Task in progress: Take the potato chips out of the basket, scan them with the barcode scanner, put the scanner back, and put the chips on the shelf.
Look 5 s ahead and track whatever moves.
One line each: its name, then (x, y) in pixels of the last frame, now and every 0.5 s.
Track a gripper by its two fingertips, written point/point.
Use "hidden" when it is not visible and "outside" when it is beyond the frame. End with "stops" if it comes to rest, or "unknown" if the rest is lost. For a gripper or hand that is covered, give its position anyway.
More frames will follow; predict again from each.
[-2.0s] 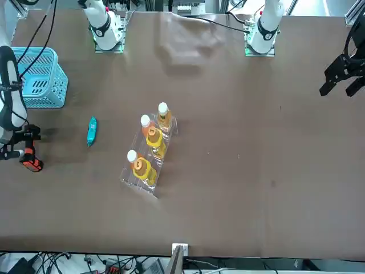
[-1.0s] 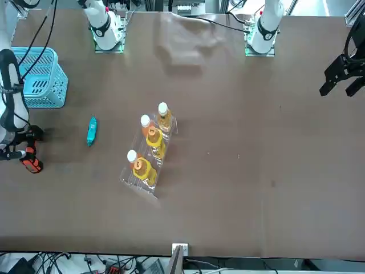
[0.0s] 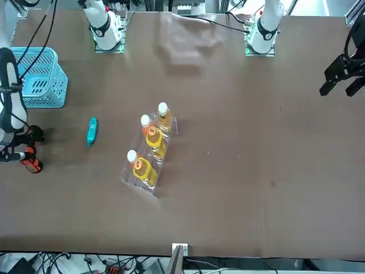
left gripper: (45, 139)/(27, 140) (52, 137)/(33, 138) (67, 137)/(48, 137) (81, 138)/(63, 137) (95, 138)/(78, 137) (102, 139)/(85, 136) (103, 136)/(87, 134) (101, 135)/(86, 132) (101, 134)/(86, 132) stops

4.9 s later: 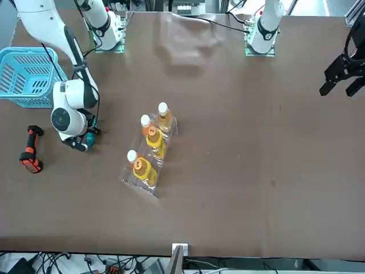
teal potato chips pack: (91, 132) (91, 132) (91, 132) (91, 133) (87, 136) (98, 135) (114, 134) (129, 133) (134, 133) stops
left gripper: (100, 132)/(87, 130) (100, 131)/(88, 130) (99, 131)/(88, 130) (99, 132)/(87, 130) (96, 134)/(84, 132) (106, 133)/(95, 131) (122, 131)/(110, 129) (137, 129)/(126, 128) (141, 130)/(130, 128) (142, 131)/(131, 130) (142, 133)/(131, 131)

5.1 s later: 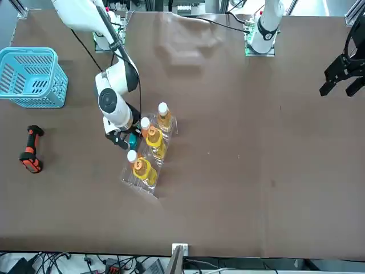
teal potato chips pack: (134, 136) (129, 141) (129, 142) (131, 140) (132, 140) (133, 141) (136, 143) (138, 145) stops
left gripper: (141, 134)/(131, 132) (137, 139)/(127, 136) (137, 140)/(126, 136) (139, 139)/(128, 135) (140, 139)/(129, 135) (141, 139)/(131, 135) (142, 139)/(131, 135) (143, 139)/(131, 135) (139, 140)/(126, 136) (121, 139)/(108, 136) (98, 132)/(83, 130)

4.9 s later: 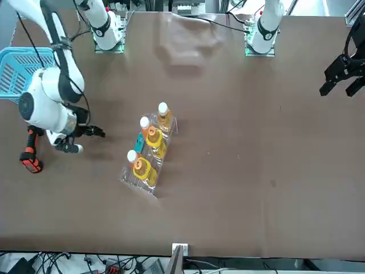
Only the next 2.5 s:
left gripper: (105, 135)/(91, 133) (76, 122)/(58, 122) (51, 108)/(29, 109) (44, 101)/(20, 102) (50, 101)/(25, 102) (55, 101)/(30, 102)

